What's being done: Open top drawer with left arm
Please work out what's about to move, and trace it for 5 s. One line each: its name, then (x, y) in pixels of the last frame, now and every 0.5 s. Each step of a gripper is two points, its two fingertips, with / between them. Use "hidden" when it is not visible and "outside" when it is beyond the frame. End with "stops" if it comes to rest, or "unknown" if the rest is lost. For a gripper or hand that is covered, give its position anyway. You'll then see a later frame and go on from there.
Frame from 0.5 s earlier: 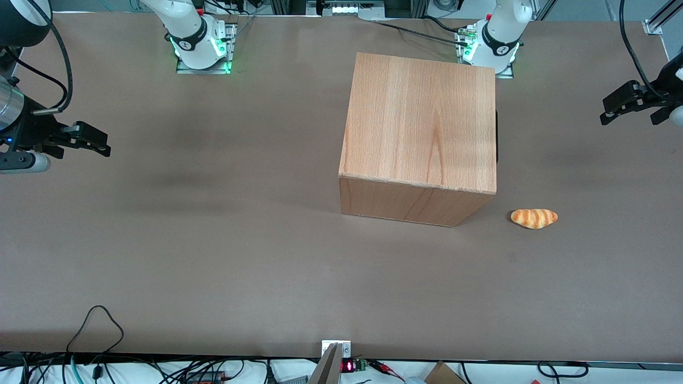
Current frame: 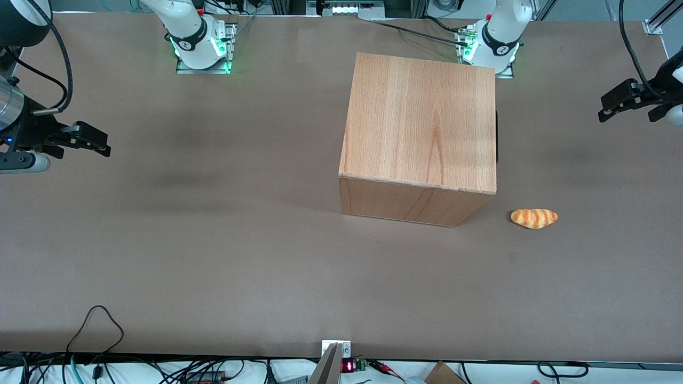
wooden top drawer with black handle: (440, 141) (440, 141) (440, 141) (440, 141) (440, 141) (440, 141) (441, 141) (442, 141) (448, 142) (464, 144) (486, 146)
right gripper: (600, 119)/(602, 103) (567, 127)/(569, 113) (535, 135)/(537, 123) (507, 141)/(509, 131) (494, 144)/(496, 134) (494, 146)/(495, 137) (495, 147)/(496, 139) (497, 149)/(497, 141) (501, 150)/(501, 144) (515, 153)/(515, 148) (538, 157)/(538, 151)

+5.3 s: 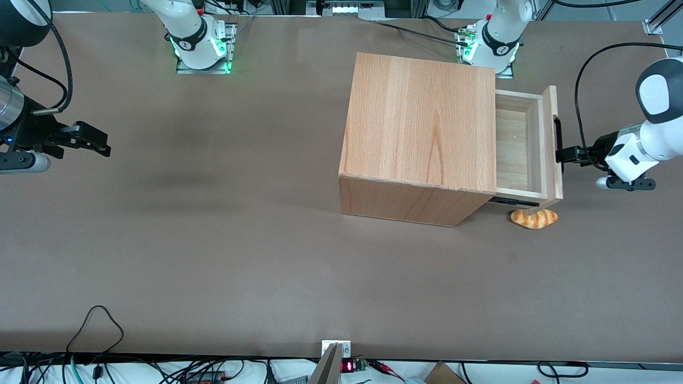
wooden top drawer with black handle: (503, 147) (516, 148) (527, 149) stops
right gripper: (556, 159)/(556, 154) (571, 161)/(571, 155) (584, 163)/(584, 157) (589, 166)/(589, 160) (594, 171)/(594, 164) (597, 166)/(599, 156) (600, 161)/(603, 148) (603, 156)/(607, 139) (597, 149)/(600, 132) (590, 142)/(592, 125) (593, 138)/(595, 121)

